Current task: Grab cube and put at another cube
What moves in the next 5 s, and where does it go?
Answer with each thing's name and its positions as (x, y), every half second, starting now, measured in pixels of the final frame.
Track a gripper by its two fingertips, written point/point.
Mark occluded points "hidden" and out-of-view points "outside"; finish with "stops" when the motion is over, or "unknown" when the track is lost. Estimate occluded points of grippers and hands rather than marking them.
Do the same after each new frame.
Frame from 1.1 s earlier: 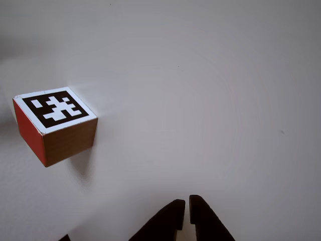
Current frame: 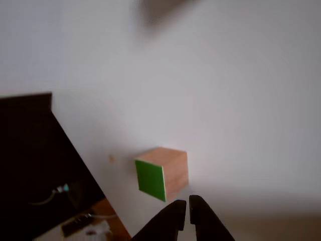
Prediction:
wooden cube with green face: (162, 172) (159, 143) (133, 165) (135, 168) (137, 172) (138, 189) (138, 206) stops
black gripper: (183, 201)/(194, 196) (101, 192)/(194, 193) (88, 193)/(194, 193) (83, 194)/(194, 193) (78, 195)/(194, 193) (82, 196)/(195, 193) (86, 197)/(196, 193) stops

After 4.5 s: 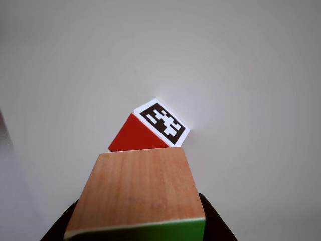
wooden cube with green face: (138, 206) (138, 206) (138, 206) (138, 206) (138, 206) (138, 197) (136, 146) (176, 81) (135, 83) (74, 101) (12, 119)
black gripper: (86, 197)/(196, 193) (86, 197)/(196, 193) (86, 197)/(196, 193) (86, 197)/(196, 193) (86, 197)/(196, 193) (72, 196)/(194, 193) (62, 198)/(194, 193) (79, 196)/(193, 194) (109, 197)/(193, 195) (142, 198)/(193, 195) (175, 200)/(194, 196)

